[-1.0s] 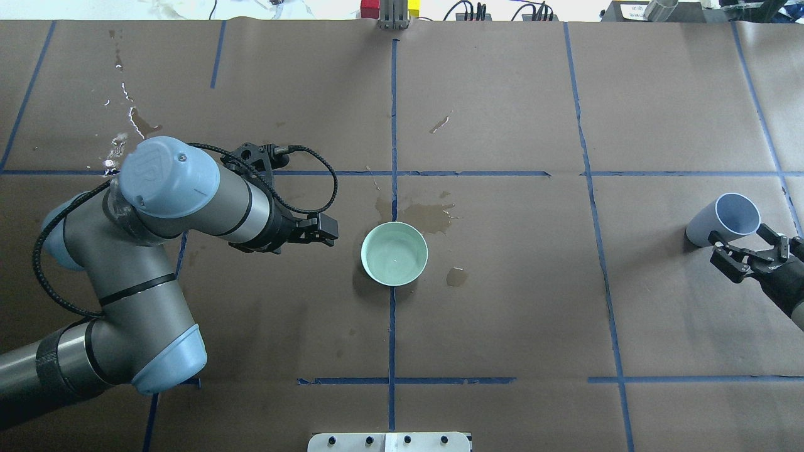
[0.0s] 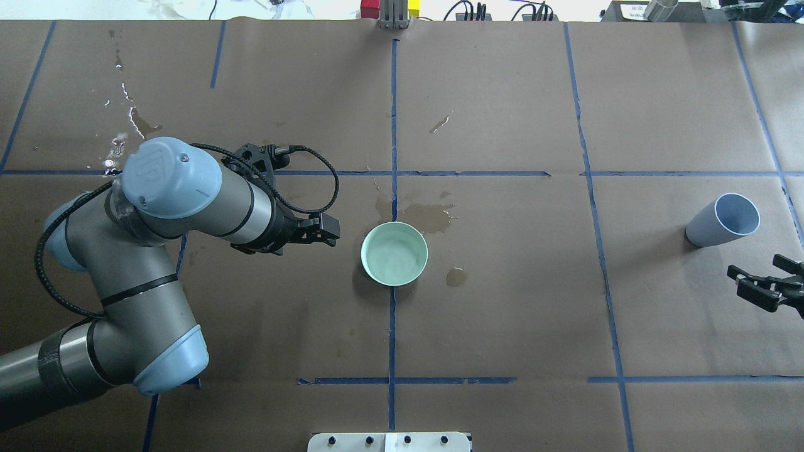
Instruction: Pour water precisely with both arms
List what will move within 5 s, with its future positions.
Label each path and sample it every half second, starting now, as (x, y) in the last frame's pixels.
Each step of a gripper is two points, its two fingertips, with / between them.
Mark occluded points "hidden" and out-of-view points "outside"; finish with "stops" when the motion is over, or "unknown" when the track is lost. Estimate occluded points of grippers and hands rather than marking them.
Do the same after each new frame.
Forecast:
light green bowl: (394, 254) (394, 254) (394, 254) (394, 254) (394, 254) (394, 254) (394, 254) (393, 246) (370, 237) (321, 234) (242, 236)
robot's left gripper: (283, 249)/(331, 241) (284, 253)/(332, 245) (285, 265)/(334, 258) (304, 284)/(353, 277) (322, 279)/(369, 269) (342, 268)/(384, 254) (351, 265)/(382, 254) (365, 260)/(366, 260) (343, 249)/(345, 248) (294, 243)/(295, 243) (217, 239)/(218, 239)
robot's right gripper: (732, 269)/(775, 260) (768, 272)/outside outside outside outside outside outside stops

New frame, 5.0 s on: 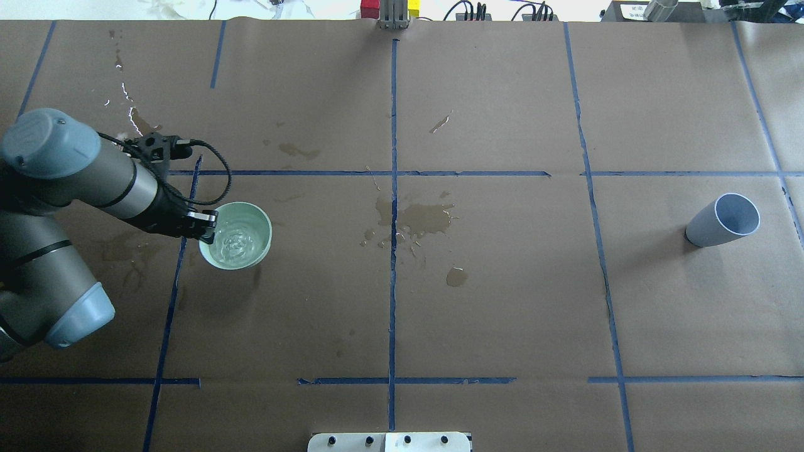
light green bowl: (236, 236) (156, 244) (74, 241) (57, 244) stops
robot's left gripper: (210, 239)/(212, 239) (133, 242)/(134, 242) (54, 238)/(55, 238) (33, 240)/(34, 241) (28, 240)/(39, 242) (3, 229)/(39, 234) outside outside outside outside outside

